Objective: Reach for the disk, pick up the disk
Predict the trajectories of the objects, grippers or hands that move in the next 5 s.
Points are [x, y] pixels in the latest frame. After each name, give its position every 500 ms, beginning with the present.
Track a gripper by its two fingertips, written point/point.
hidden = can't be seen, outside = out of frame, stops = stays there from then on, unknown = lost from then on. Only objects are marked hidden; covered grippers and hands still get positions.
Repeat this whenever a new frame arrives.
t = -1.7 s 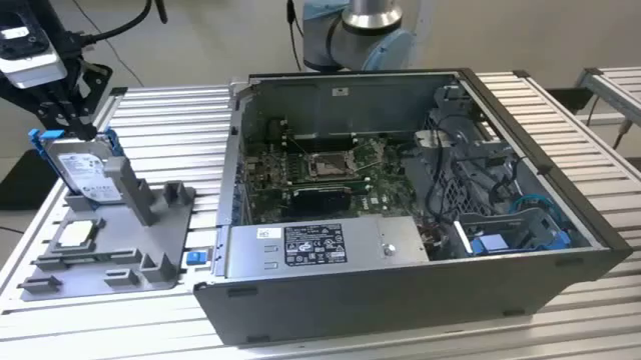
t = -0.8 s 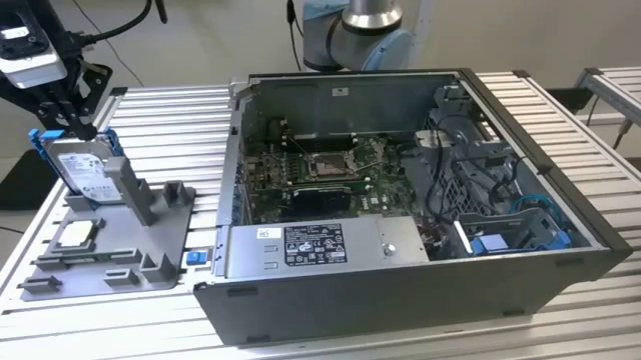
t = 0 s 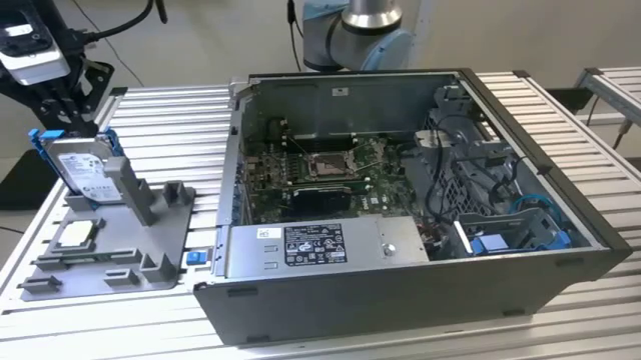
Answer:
gripper: [94, 141]/[94, 141] [99, 133]/[99, 133] [99, 126]/[99, 126] [87, 122]/[87, 122] [71, 123]/[71, 123] [56, 125]/[56, 125] [48, 127]/[48, 127] stops

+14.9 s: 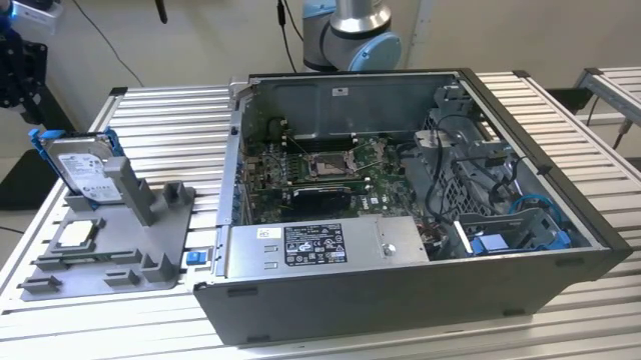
gripper: [41, 129]/[41, 129] [41, 129]/[41, 129] [41, 129]/[41, 129] [42, 130]/[42, 130] [42, 130]/[42, 130] [42, 130]/[42, 130] [53, 106]/[19, 142] [54, 108]/[21, 144] [58, 112]/[26, 148] [63, 117]/[32, 153] [67, 121]/[37, 157]

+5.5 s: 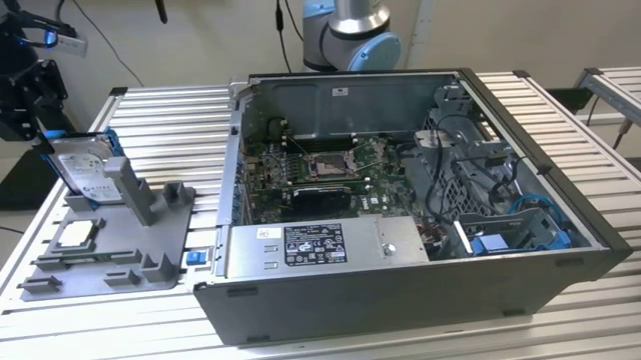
gripper: [70, 125]/[41, 162] [73, 130]/[45, 166] [75, 133]/[48, 170] [75, 134]/[49, 170] [76, 134]/[49, 170] [77, 136]/[50, 172] [78, 138]/[52, 174] [79, 140]/[54, 176] stops

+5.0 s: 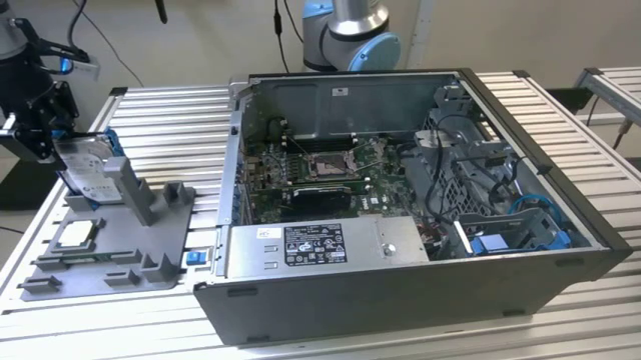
gripper: [81, 143]/[56, 179] [82, 143]/[56, 179] [82, 144]/[57, 180] [83, 146]/[59, 182] [85, 148]/[61, 184] [86, 150]/[63, 186] [87, 151]/[65, 188] [88, 151]/[67, 188] [89, 152]/[67, 189] [83, 175]/[83, 175] [83, 175]/[83, 175]

